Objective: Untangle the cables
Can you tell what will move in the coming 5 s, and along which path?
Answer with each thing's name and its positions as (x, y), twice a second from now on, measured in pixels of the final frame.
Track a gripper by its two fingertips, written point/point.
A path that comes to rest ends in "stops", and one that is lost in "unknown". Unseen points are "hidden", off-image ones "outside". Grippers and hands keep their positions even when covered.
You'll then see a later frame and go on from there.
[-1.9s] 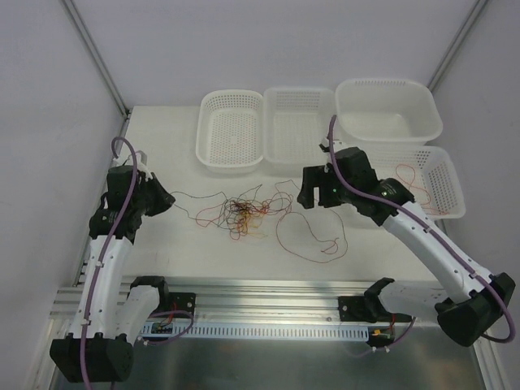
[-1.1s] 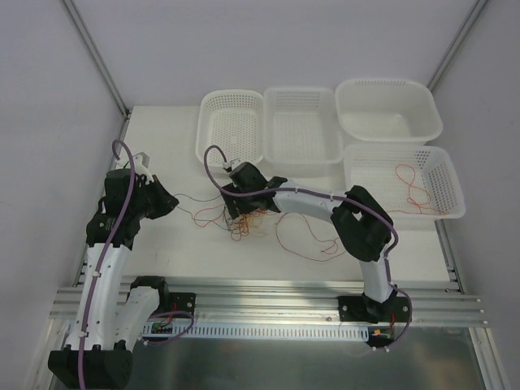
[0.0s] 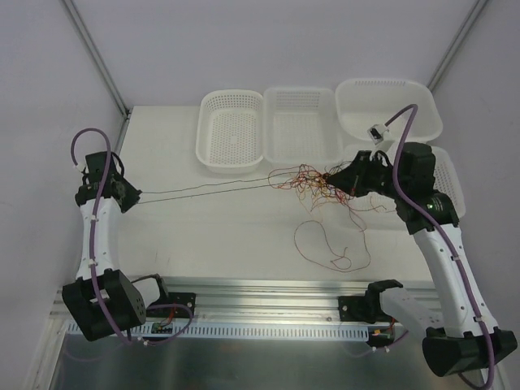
black cable: (240, 187) (244, 202) (252, 223) (252, 219) (250, 222) (250, 222) (252, 217) (255, 206) (238, 208) (239, 216) (240, 219)
long red cable: (333, 226) (333, 232) (327, 242) (326, 243) (325, 244) (325, 244) (326, 243) (327, 241) (325, 241) (322, 243) (320, 245)
short red cable: (305, 180) (303, 193) (283, 224) (277, 228) (274, 230) (274, 230) (280, 227) (293, 220) (282, 214) (270, 229) (264, 236)
yellow-orange cable: (318, 193) (315, 201) (297, 222) (292, 224) (288, 226) (288, 226) (293, 224) (304, 218) (297, 214) (285, 225) (279, 231)
yellow-orange cable: (318, 184) (315, 194) (293, 217) (287, 220) (283, 222) (282, 222) (287, 219) (300, 213) (294, 209) (281, 222) (275, 228)
robot's left gripper: (132, 202)/(133, 201) (139, 219)/(140, 218) (150, 218)/(168, 203) (203, 212)/(227, 213) (242, 212)/(258, 221) (251, 220)/(262, 228) (258, 222)/(259, 222) (212, 191)/(213, 192) (149, 200)/(150, 199) (155, 213)/(172, 199) (199, 218)/(222, 214)
robot's right gripper: (330, 178)/(330, 178) (335, 185)/(335, 185) (300, 206)/(300, 206) (290, 211)/(290, 211) (286, 211)/(286, 211) (285, 212)/(285, 212) (286, 211)/(286, 211) (308, 202)/(309, 202) (311, 198)/(311, 198) (294, 209)/(299, 208) (295, 211)/(309, 208)

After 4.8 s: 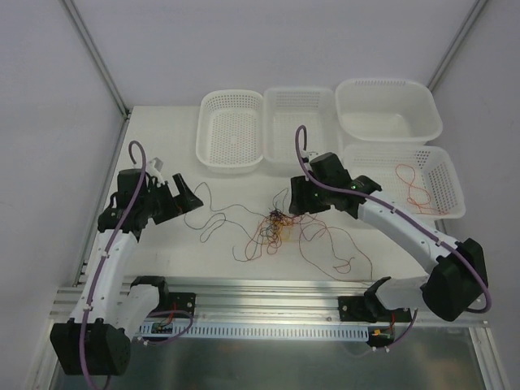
black cable: (240, 218) (241, 221) (240, 220) (239, 221) (223, 221) (194, 220) (165, 220) (156, 225) (177, 235) (186, 237) (187, 237)
long red cable: (320, 245) (320, 246) (320, 246) (320, 246) (308, 242) (287, 234) (266, 226) (255, 219) (263, 219) (271, 222) (274, 223)
short red cable: (264, 236) (265, 236) (265, 236) (267, 233) (249, 228) (216, 223) (184, 217) (177, 217) (207, 223) (216, 224) (218, 224)
yellow-orange cable: (279, 231) (279, 231) (279, 229) (279, 225) (288, 208) (305, 180) (322, 152) (336, 144) (347, 139) (321, 95) (299, 113)
yellow-orange cable: (275, 227) (275, 228) (274, 227) (274, 224) (255, 219) (220, 211) (186, 203) (176, 202) (204, 211) (215, 213) (216, 214)
robot's left gripper: (179, 212)/(202, 202) (228, 219)/(252, 221) (261, 213)/(284, 217) (274, 216)/(280, 217) (269, 220)/(270, 220) (209, 213)/(210, 213) (172, 211)/(173, 211) (148, 214)/(149, 214) (188, 221)/(189, 221) (197, 221)/(198, 221) (199, 222)/(200, 222)
robot's right gripper: (291, 210)/(305, 207) (296, 227)/(309, 223) (294, 227)/(310, 217) (289, 242)/(302, 229) (298, 234)/(298, 234) (345, 176)/(345, 176) (363, 136)/(363, 136) (371, 117)/(371, 117) (350, 95)/(350, 95) (360, 25)/(360, 25) (315, 84)/(315, 84)

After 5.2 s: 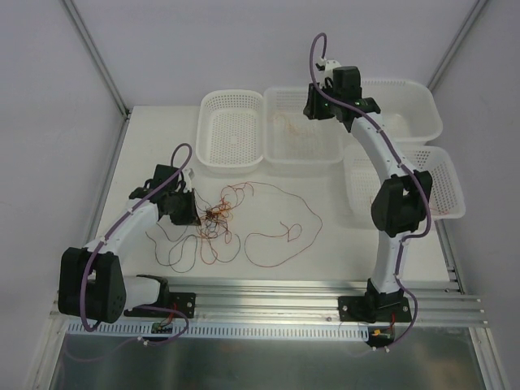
black cable: (187, 237) (189, 237) (207, 239) (214, 239) (214, 238) (195, 237) (186, 240) (187, 241) (190, 240) (193, 239) (203, 238)
long red cable: (274, 223) (274, 223) (273, 226) (274, 226) (277, 225) (285, 221) (287, 214) (280, 214) (275, 218) stops
short red cable: (218, 224) (220, 225) (232, 229) (238, 228) (236, 226) (214, 218) (204, 215) (209, 216) (220, 215) (226, 214) (233, 213)
yellow-orange cable: (216, 214) (219, 214) (232, 218) (238, 219) (238, 217) (219, 217) (207, 219) (207, 218) (216, 217) (221, 217) (229, 218)
robot's left gripper: (199, 222)/(200, 222) (202, 223)/(203, 223) (218, 225)/(219, 225) (229, 228)/(230, 227) (223, 225)/(224, 225) (180, 219)/(181, 219) (157, 219)/(158, 218) (169, 214)/(175, 211) (193, 227)/(216, 223) (202, 213)/(216, 211) (221, 216)/(222, 216)
robot's right gripper: (305, 111)/(313, 110) (285, 166)/(304, 159) (240, 225)/(257, 218) (238, 223)/(252, 221) (263, 220)/(263, 220) (325, 203)/(325, 203) (361, 180)/(361, 180) (351, 171)/(352, 171) (309, 206)/(329, 202) (272, 217)/(290, 207) (248, 224)/(264, 220)

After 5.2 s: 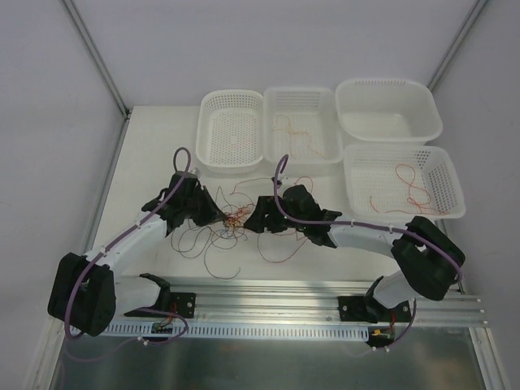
black cable: (209, 237) (214, 237) (223, 228) (226, 214) (209, 212) (210, 228) (211, 233) (211, 234) (211, 232) (212, 236) (217, 246)
long red cable: (277, 219) (278, 219) (279, 217) (284, 213) (300, 207) (292, 217) (288, 224) (289, 225) (283, 214) (277, 208) (280, 223)
short red cable: (237, 212) (244, 211) (251, 207) (262, 199) (285, 189) (275, 215) (269, 225) (270, 228) (269, 225) (268, 230) (269, 243)
yellow-orange cable: (233, 219) (239, 218) (248, 212) (262, 202) (287, 197) (274, 224) (274, 237) (277, 238) (273, 232) (272, 234) (277, 263)
robot's left gripper: (225, 217)/(226, 216) (234, 216)/(235, 215) (232, 213)/(233, 213) (196, 199)/(197, 198) (153, 208)/(154, 208) (171, 217)/(172, 216) (183, 223)/(184, 223) (186, 221)/(187, 221) (186, 222)/(187, 222) (182, 225)/(183, 225) (193, 207)/(215, 205)
robot's right gripper: (244, 225)/(259, 223) (240, 221)/(249, 220) (250, 220)/(250, 220) (308, 209)/(308, 209) (348, 179)/(348, 179) (324, 205)/(338, 204) (283, 218)/(297, 208) (246, 245)/(254, 232) (245, 218)/(245, 218) (299, 142)/(299, 142) (265, 170)/(265, 170)

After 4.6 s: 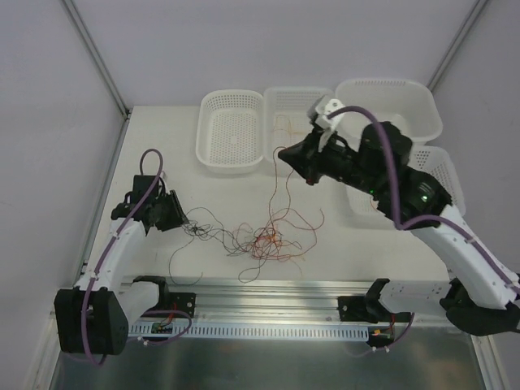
black cable: (214, 242) (218, 248) (218, 248) (219, 249) (208, 241) (197, 239) (194, 242) stops
long red cable: (282, 218) (280, 225) (283, 225) (292, 213) (319, 182) (336, 170) (341, 179) (341, 201) stops
short red cable: (272, 241) (268, 244) (271, 245) (280, 237) (264, 211) (248, 199) stops
yellow-orange cable: (279, 245) (275, 270) (277, 270) (285, 265) (264, 236) (248, 215) (241, 215) (242, 216) stops
robot's left gripper: (180, 223)/(187, 220) (209, 206)/(231, 210) (257, 226)/(276, 241) (271, 235)/(283, 242) (229, 214)/(244, 215) (190, 216)/(206, 212) (185, 225)/(201, 220) (191, 225)/(207, 219) (197, 222)/(218, 215) (214, 229)/(236, 226) (217, 230)/(238, 226)
robot's right gripper: (280, 152)/(280, 152) (264, 171)/(264, 171) (265, 167)/(265, 167) (283, 147)/(283, 147) (366, 108)/(366, 108) (415, 101)/(415, 101) (437, 121)/(437, 121) (400, 169)/(414, 178) (312, 183)/(333, 178) (284, 231)/(298, 219) (285, 231)/(288, 227)

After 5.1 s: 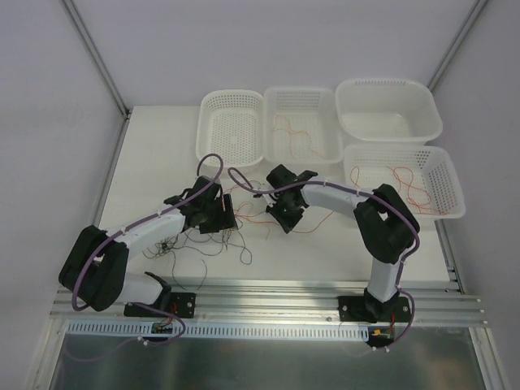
black cable: (194, 243) (188, 242) (180, 244) (179, 245) (180, 245) (190, 246) (213, 247) (213, 247) (212, 247) (211, 245) (218, 241)
long red cable: (343, 202) (338, 194) (378, 174) (388, 194) stops
short red cable: (245, 200) (246, 201) (240, 201) (240, 201) (241, 201) (249, 201) (267, 200) (267, 200) (267, 200) (263, 202) (252, 210)
yellow-orange cable: (245, 218) (239, 214) (227, 213) (227, 214) (230, 214) (242, 215) (267, 217) (267, 217) (267, 216) (262, 212) (254, 209)
robot's left gripper: (219, 229)/(236, 226) (221, 227)/(225, 226) (206, 222)/(210, 221) (206, 223)/(211, 222) (211, 227)/(215, 226) (229, 228)/(233, 227) (238, 227)/(253, 229) (235, 229)/(247, 237) (241, 243)/(242, 244) (253, 218)/(254, 219) (260, 201)/(261, 202)
robot's right gripper: (287, 231)/(287, 231) (304, 201)/(304, 201) (377, 146)/(377, 146) (399, 156)/(399, 156) (391, 163)/(406, 172) (329, 169)/(352, 171) (294, 208)/(315, 206) (284, 217)/(303, 213) (278, 216)/(297, 213) (269, 221)/(287, 217) (250, 218)/(264, 215)

